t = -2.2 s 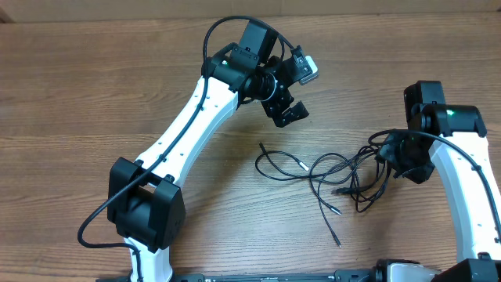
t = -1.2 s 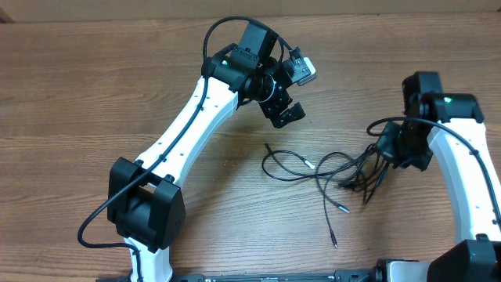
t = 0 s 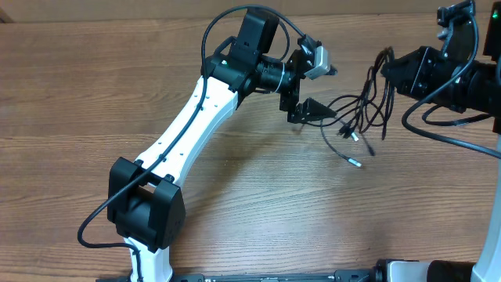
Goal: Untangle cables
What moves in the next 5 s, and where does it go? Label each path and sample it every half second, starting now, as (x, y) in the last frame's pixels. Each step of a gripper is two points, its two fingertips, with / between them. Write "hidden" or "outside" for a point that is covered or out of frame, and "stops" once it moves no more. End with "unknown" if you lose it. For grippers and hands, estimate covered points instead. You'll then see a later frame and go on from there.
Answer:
thin black cable: (368, 102) (354, 110) (350, 109) (346, 107) (289, 89) (268, 80) (282, 74) (296, 84) (306, 92) (310, 96) (323, 88)
black USB cable: (362, 110) (348, 114) (343, 114) (337, 116) (285, 109) (265, 102) (279, 101) (295, 115) (306, 128) (309, 135) (312, 137)
long black cable with silver plug: (352, 111) (338, 116) (334, 116) (333, 114) (280, 95) (259, 87) (271, 81) (282, 90) (289, 101) (290, 107) (287, 101)
robot's left gripper: (337, 73)/(336, 113) (346, 64)/(343, 105) (353, 66)/(352, 104) (347, 76)/(347, 76) (273, 53)/(273, 53) (242, 48)/(242, 48) (266, 24)/(266, 25) (283, 33)/(283, 34) (299, 45)/(299, 45) stops
robot's right gripper: (383, 76)/(383, 76) (369, 80)/(369, 80) (361, 78)/(361, 78) (367, 77)/(367, 77) (400, 79)/(400, 79) (422, 84)/(422, 84) (363, 93)/(390, 96) (337, 92)/(365, 85) (332, 75)/(361, 64) (342, 62)/(372, 49) (357, 56)/(357, 56)

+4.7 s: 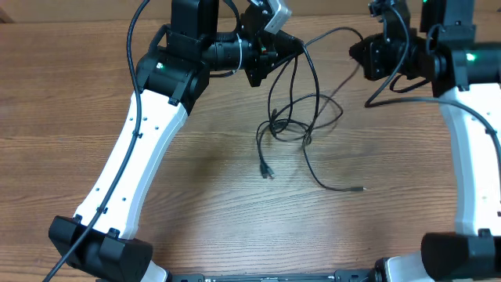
thin black cable: (310, 96) (331, 83) (361, 86) (392, 99) (411, 101) (422, 97) (435, 94) (442, 94) stops
black USB cable: (309, 137) (313, 137) (299, 124) (265, 106) (239, 102) (240, 102) (240, 102) (239, 102) (239, 102) (244, 104) (251, 108)
long black cable with silver plug: (288, 107) (287, 96) (262, 82) (217, 68) (192, 64) (203, 65) (221, 68) (231, 71) (238, 72) (240, 72) (222, 89)
robot's left gripper: (303, 47)/(303, 47) (289, 36)/(289, 36) (207, 9)/(207, 9) (126, 2)/(126, 2) (132, 5)/(132, 4) (158, 15)/(158, 15) (212, 23)/(212, 23) (228, 27)/(229, 27) (237, 30)/(237, 30) (235, 1)/(235, 2) outside
robot's right gripper: (352, 56)/(352, 56) (381, 52)/(381, 52) (452, 55)/(452, 55) outside (474, 64)/(474, 64) outside outside outside (434, 42)/(475, 59) (371, 61)/(408, 74) (315, 87)/(347, 96)

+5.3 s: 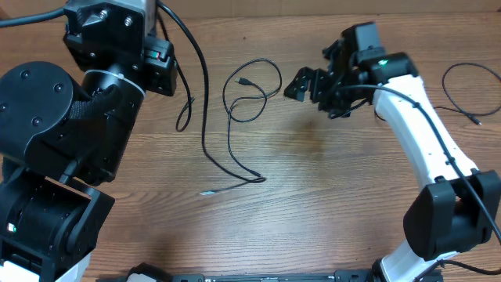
long black cable with silver plug: (204, 118) (177, 83) (192, 64) (182, 63) (184, 77) (164, 74) (158, 78) stops
robot's left gripper: outside outside outside outside (127, 2)/(128, 2) (90, 32)/(90, 32) (64, 39)/(106, 34) (104, 31)/(148, 32) (155, 28)/(199, 40) (173, 30)/(214, 45) (174, 30)/(216, 46)
robot's right gripper: (287, 98)/(318, 108) (286, 96)/(317, 110) (297, 111)/(331, 123) (296, 110)/(330, 121) (280, 111)/(314, 121) (280, 113)/(314, 122) (279, 112)/(313, 122) (256, 116)/(288, 128) (263, 87)/(288, 109) (261, 79)/(280, 103) (264, 88)/(272, 98)

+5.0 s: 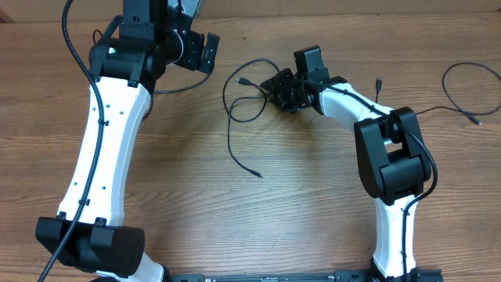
black USB cable: (251, 108) (251, 108) (258, 99) (300, 78) (390, 91) (477, 139) (479, 172) (478, 188) stops
robot's left gripper: (174, 30)/(216, 46) (174, 31)/(215, 47) (174, 33)/(215, 48) (174, 34)/(215, 49) (175, 34)/(216, 50) (185, 35)/(225, 52) (196, 37)/(235, 55) (196, 39)/(235, 58) (196, 40)/(235, 58) (199, 39)/(238, 58) (199, 35)/(238, 54)
robot's right gripper: (264, 88)/(272, 98) (271, 92)/(271, 92) (280, 80)/(280, 80) (328, 51)/(328, 51) (433, 14)/(433, 14) outside outside outside outside outside outside

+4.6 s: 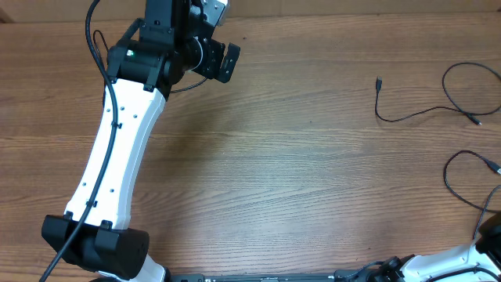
long black cable with silver plug: (157, 78) (157, 78) (157, 78) (157, 78) (157, 78) (157, 78) (157, 78) (179, 58) (215, 25) (286, 35) (313, 38)
robot's left gripper: (199, 37)/(238, 56) (196, 35)/(236, 53) (106, 32)/(158, 39) (68, 52)/(113, 59) (97, 68)/(131, 60) (108, 49)/(139, 42) (118, 62)/(135, 58) (144, 48)/(144, 48) outside outside (321, 6)/(321, 6)
robot's right gripper: outside outside (368, 45)/(406, 59) (319, 87)/(360, 93) (302, 99)/(343, 102) (294, 111)/(336, 113) (295, 113)/(336, 115) (297, 110)/(340, 115) (303, 107)/(347, 111) (366, 135)/(418, 136) (384, 149)/(438, 158)

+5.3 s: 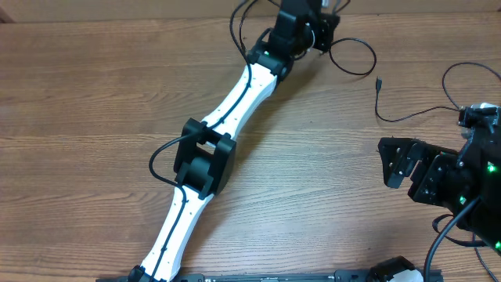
robot's left gripper: (339, 19)/(339, 19) (322, 12)/(353, 22) outside (134, 22)/(191, 30) (88, 65)/(156, 63) (71, 154)/(132, 139) (120, 151)/(173, 150) (141, 144)/(191, 156) (141, 152)/(190, 166) stops
robot's right gripper: (384, 151)/(438, 160) (384, 152)/(438, 161) (378, 137)/(434, 147) (408, 161)/(466, 173) (419, 213)/(475, 217) (383, 202)/(435, 206) (390, 177)/(443, 182) (391, 177)/(446, 181) (391, 177)/(446, 181) (391, 178)/(446, 182) (410, 160)/(465, 172)

